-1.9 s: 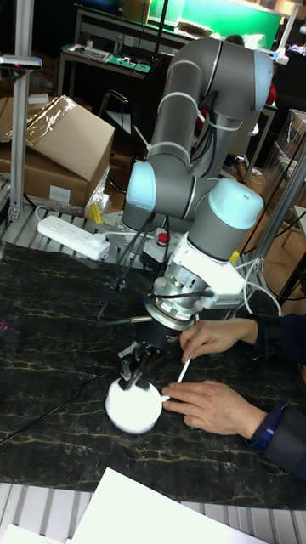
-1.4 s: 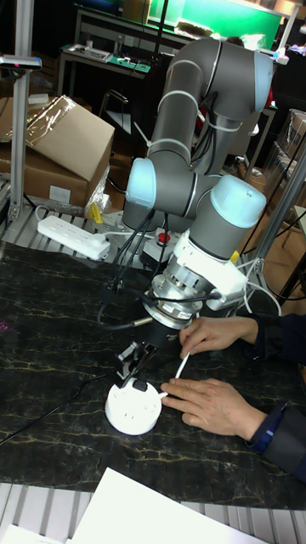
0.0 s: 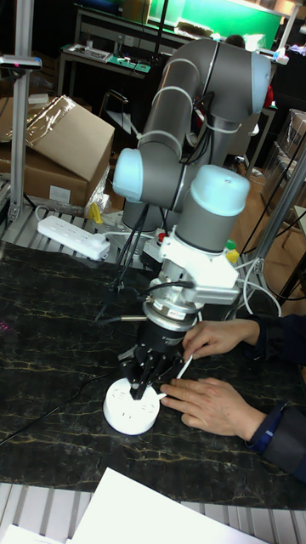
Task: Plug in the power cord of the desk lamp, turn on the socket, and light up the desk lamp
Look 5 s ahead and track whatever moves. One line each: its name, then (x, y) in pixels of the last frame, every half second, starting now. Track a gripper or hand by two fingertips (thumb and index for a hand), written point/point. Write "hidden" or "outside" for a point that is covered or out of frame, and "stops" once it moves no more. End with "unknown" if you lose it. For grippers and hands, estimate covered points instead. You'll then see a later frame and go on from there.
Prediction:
black robot gripper: (133, 398)/(139, 399) (135, 401)/(140, 402) (135, 401)/(141, 402) (134, 404)/(140, 405) (135, 406)/(140, 407) (134, 407)/(140, 408) (133, 408)/(139, 408) (131, 407)/(137, 407) (130, 403)/(135, 403) (129, 394)/(135, 395) (131, 392)/(136, 393)
human hand on the right: (194, 356)/(185, 359) (195, 359)/(185, 364) stops

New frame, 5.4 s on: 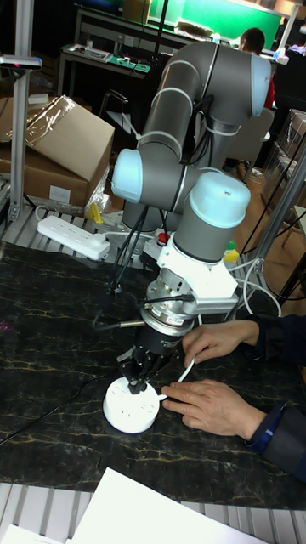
black robot gripper: (132, 392)/(137, 393) (136, 398)/(140, 398) (137, 401)/(141, 402) (134, 402)/(138, 403) (131, 403)/(135, 403) (130, 400)/(134, 401) (129, 398)/(133, 399) (133, 399)/(137, 400) (137, 400)/(142, 401) (132, 401)/(136, 403) (119, 404)/(124, 405)

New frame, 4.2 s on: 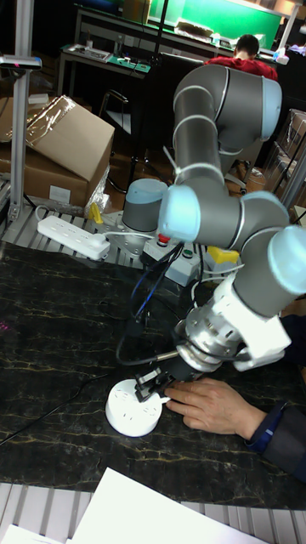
black robot gripper: (139, 400)/(143, 401) (127, 402)/(131, 403) (114, 405)/(119, 406) (111, 408)/(116, 409) (120, 412)/(125, 413) (77, 398)/(82, 399) (0, 371)/(2, 373) (0, 370)/(1, 372) (0, 369)/(0, 371) (0, 362)/(0, 364) (0, 354)/(0, 356)
human hand on the right: (196, 360)/(186, 365) (196, 360)/(187, 365) (196, 359)/(187, 364) (196, 360)/(187, 364) (196, 363)/(188, 365) (196, 365)/(188, 365) (196, 366)/(187, 365) stops

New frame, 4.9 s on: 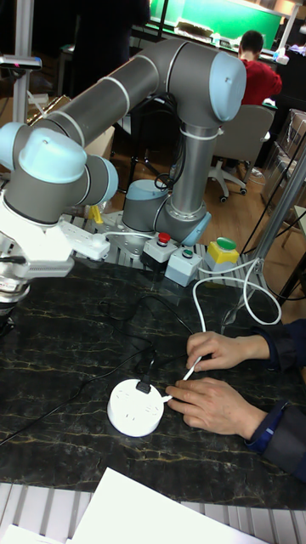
black robot gripper: (0, 353)/(0, 355) (0, 358)/(0, 360) (0, 363)/(0, 365) (0, 368)/(0, 369) (0, 371)/(0, 373) (0, 369)/(0, 371) (0, 364)/(0, 366) (6, 359)/(6, 361) (35, 359)/(38, 360) (64, 359)/(69, 360) (75, 343)/(82, 344)

